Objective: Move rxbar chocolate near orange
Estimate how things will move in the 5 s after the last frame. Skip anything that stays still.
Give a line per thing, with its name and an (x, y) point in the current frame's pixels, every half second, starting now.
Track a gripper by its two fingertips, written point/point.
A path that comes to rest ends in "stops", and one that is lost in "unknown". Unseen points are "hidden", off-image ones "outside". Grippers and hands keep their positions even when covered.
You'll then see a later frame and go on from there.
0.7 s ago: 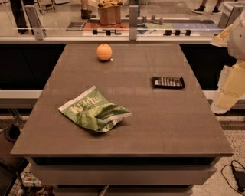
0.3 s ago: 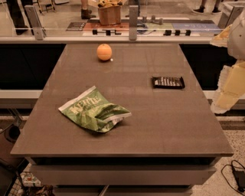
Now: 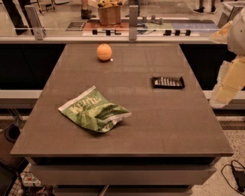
robot gripper with yellow fingers: (215, 105)/(210, 39) (212, 100)/(210, 39) (208, 96)/(207, 41) (201, 93)/(201, 44) (189, 91)/(194, 49) (179, 92)/(188, 55) (176, 95)/(185, 61) (176, 96)/(183, 65) (175, 95)/(181, 69) (173, 93)/(178, 71) (172, 90)/(177, 72)

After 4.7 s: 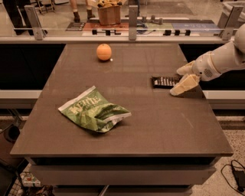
black chocolate rxbar: (168, 83) (168, 82) (168, 81) (167, 76) (165, 64) (159, 57) (153, 53) (147, 50) (141, 47) (135, 47) (131, 47)
robot gripper with yellow fingers: (173, 93)/(178, 72) (172, 89)/(176, 73) (172, 86)/(175, 74) (171, 80)/(174, 71) (169, 68)/(172, 60) (163, 61)/(166, 54) (157, 57)/(160, 50) (151, 54)/(154, 47) (144, 51)/(147, 44) (138, 50)/(141, 43) (134, 50)/(137, 43)

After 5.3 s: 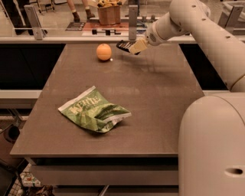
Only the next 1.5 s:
black chocolate rxbar: (128, 47) (129, 47) (131, 52) (133, 57)
robot gripper with yellow fingers: (131, 51)/(134, 44) (132, 50)/(135, 43) (129, 54)/(137, 43) (125, 58)/(139, 42)

